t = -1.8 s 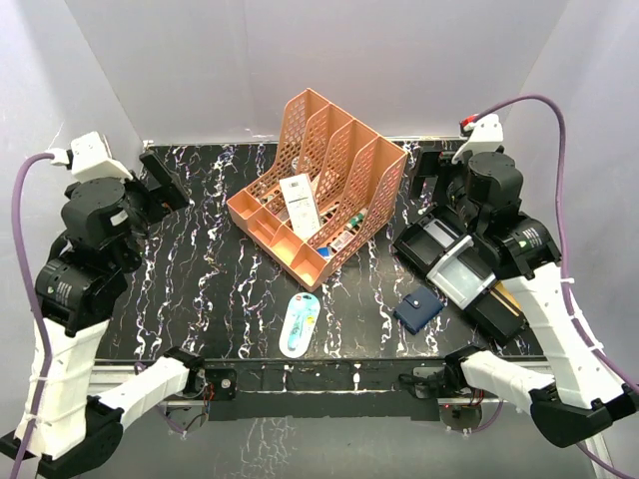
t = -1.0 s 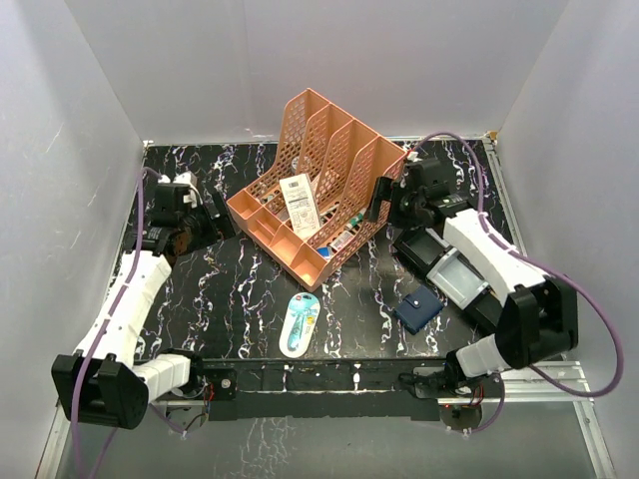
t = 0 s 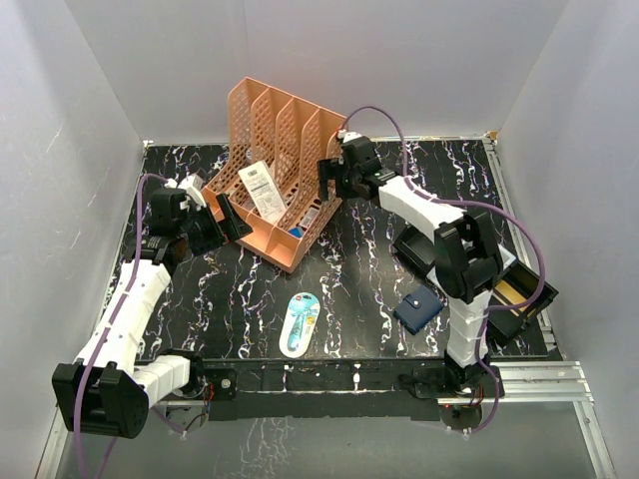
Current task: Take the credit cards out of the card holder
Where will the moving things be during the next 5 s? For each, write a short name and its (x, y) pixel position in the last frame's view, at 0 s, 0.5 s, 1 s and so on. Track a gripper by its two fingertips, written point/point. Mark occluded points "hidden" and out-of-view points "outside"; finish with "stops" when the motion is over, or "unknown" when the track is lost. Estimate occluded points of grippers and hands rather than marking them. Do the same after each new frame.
orange desk organizer: (277, 177) (238, 192) (242, 194) (237, 192) (226, 183) (200, 170) (191, 163) stops
light blue blister pack: (300, 324) (300, 324) (300, 324) (300, 324) (300, 324) (300, 324) (300, 324) (300, 324) (300, 324) (280, 316) (266, 309)
robot's left gripper: (222, 241)/(251, 228) (233, 236)/(260, 227) (255, 238)/(278, 233) (308, 245)/(332, 245) (307, 225)/(337, 229) (269, 198)/(298, 199) (256, 194)/(285, 191) (308, 241)/(335, 245) (328, 332)/(358, 339) (285, 338)/(318, 337) (266, 313)/(299, 307)
robot's right gripper: (319, 195)/(350, 191) (286, 203)/(315, 191) (292, 201)/(319, 196) (320, 178)/(347, 179) (362, 187)/(394, 194) (369, 201)/(402, 208) (364, 214)/(396, 222) (372, 228)/(404, 238) (400, 218)/(433, 235) (400, 224)/(434, 241) (404, 230)/(439, 245)

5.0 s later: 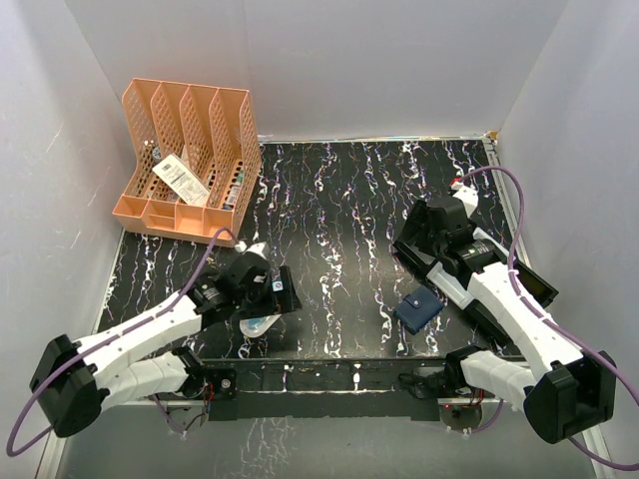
light blue blister pack: (266, 308) (263, 309) (210, 319) (208, 314) (205, 309) (203, 303) (201, 298) (198, 293) stops
black and grey three-compartment tray: (473, 273) (473, 273) (473, 273) (473, 273) (473, 273) (473, 273) (469, 271) (465, 269) (453, 262) (418, 249) (371, 238)
robot's left gripper: (269, 312)/(301, 306) (276, 306)/(309, 300) (213, 308)/(241, 286) (240, 308)/(267, 286) (223, 346)/(248, 316) (205, 327)/(228, 298) (206, 301)/(229, 274) (211, 288)/(235, 262) stops
robot's right gripper: (404, 231)/(439, 245) (408, 234)/(445, 247) (408, 238)/(445, 249) (414, 237)/(451, 249) (412, 240)/(449, 252) (430, 237)/(466, 253) (438, 241)/(464, 253) (436, 246)/(452, 253) (425, 248)/(435, 253) (389, 246)/(399, 249) (341, 248)/(351, 249)

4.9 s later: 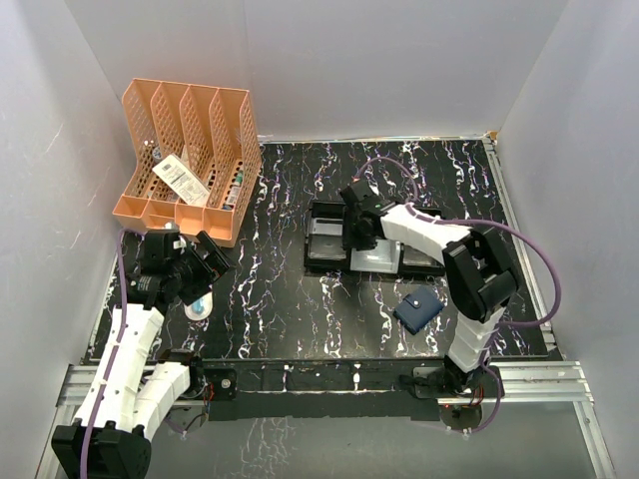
black and grey three-compartment tray: (374, 238) (352, 237) (349, 237) stops
navy blue card holder: (418, 309) (418, 309) (418, 309) (418, 309) (418, 309) (412, 310) (380, 318) (340, 329) stops
robot's left gripper: (210, 288)/(236, 264) (210, 288)/(236, 264) (214, 288)/(240, 264) (214, 282)/(239, 259) (223, 281)/(244, 259) (227, 281)/(248, 260) (234, 279)/(254, 260) (240, 284)/(259, 266) (240, 288)/(260, 271) (244, 290)/(263, 273) (269, 304)/(293, 293)
robot's right gripper: (345, 248)/(355, 249) (322, 249)/(333, 250) (316, 247)/(329, 248) (322, 231)/(354, 234) (433, 261)/(464, 283) (414, 286)/(436, 304) (375, 301)/(391, 310) (324, 286)/(345, 289) (338, 274)/(360, 274) (339, 267)/(361, 264) (340, 276)/(361, 277)

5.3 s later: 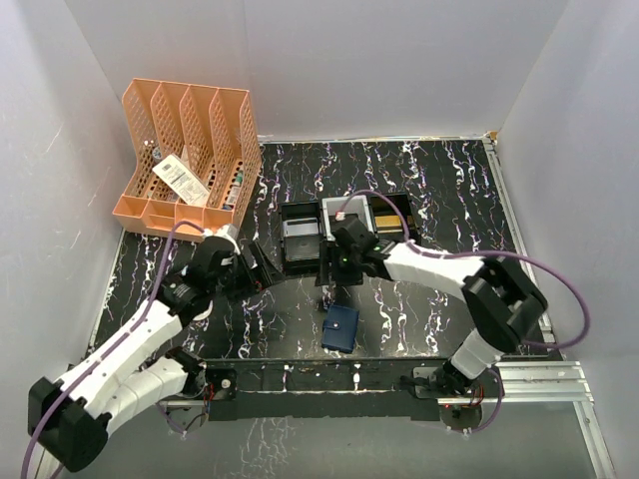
navy blue card holder: (340, 329) (340, 329) (340, 329) (340, 329) (340, 329) (336, 328) (330, 325) (327, 324) (322, 323) (310, 319) (310, 319)
robot's left gripper: (259, 290)/(284, 277) (243, 295)/(269, 279) (245, 295)/(272, 279) (280, 288)/(303, 280) (301, 308)/(322, 306) (309, 314)/(329, 313) (314, 319)/(334, 321) (309, 319)/(327, 322) (313, 315)/(324, 316) (297, 313)/(305, 314) (300, 314)/(306, 315)
robot's right gripper: (316, 283)/(335, 284) (287, 275)/(304, 275) (283, 269)/(303, 268) (337, 291)/(370, 297) (347, 323)/(363, 332) (345, 325)/(352, 329) (342, 322)/(345, 324) (340, 320)/(343, 322) (341, 319)/(343, 321) (343, 319)/(344, 320) (333, 321)/(342, 326)

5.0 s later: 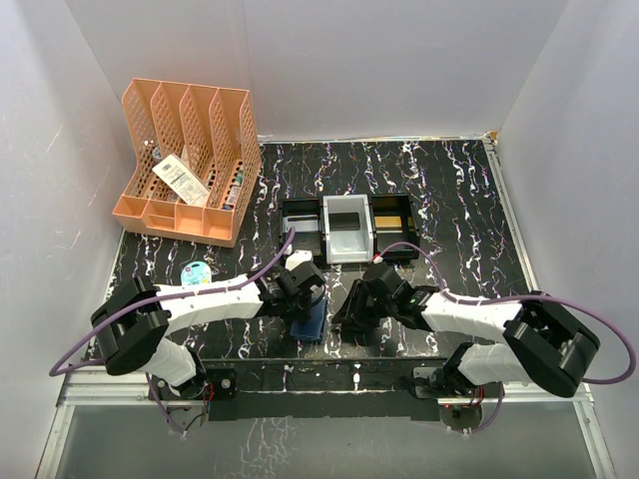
navy blue card holder: (310, 319) (310, 319) (310, 319) (312, 319) (314, 317) (316, 316) (316, 316) (316, 316) (317, 317) (320, 319) (324, 316)
robot's left gripper: (299, 314)/(306, 315) (301, 315)/(307, 315) (303, 315)/(309, 316) (299, 314)/(309, 315) (294, 311)/(302, 312) (271, 305)/(305, 304) (286, 311)/(317, 309) (290, 312)/(306, 313) (297, 310)/(305, 310) (300, 310)/(301, 311) (311, 304)/(312, 304)
robot's right gripper: (333, 320)/(342, 325) (323, 316)/(334, 322) (319, 313)/(330, 319) (322, 314)/(325, 316) (324, 312)/(326, 313) (327, 312)/(329, 313) (327, 312)/(329, 314) (327, 312)/(329, 314) (327, 313)/(329, 314) (326, 312)/(335, 316) (327, 308)/(340, 314)

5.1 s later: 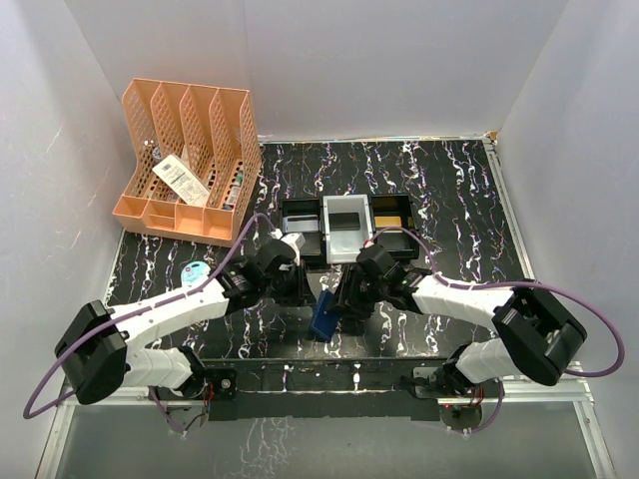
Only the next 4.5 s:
navy blue card holder: (324, 315) (321, 307) (325, 310) (321, 313) (316, 314) (314, 314) stops
robot's left gripper: (314, 301)/(316, 301) (320, 293)/(322, 293) (312, 294)/(314, 294) (283, 311)/(284, 311) (275, 317)/(276, 316) stops
robot's right gripper: (327, 308)/(338, 313) (331, 300)/(343, 306) (343, 283)/(358, 293) (342, 290)/(357, 305) (330, 293)/(338, 299) (327, 306)/(335, 311) stops

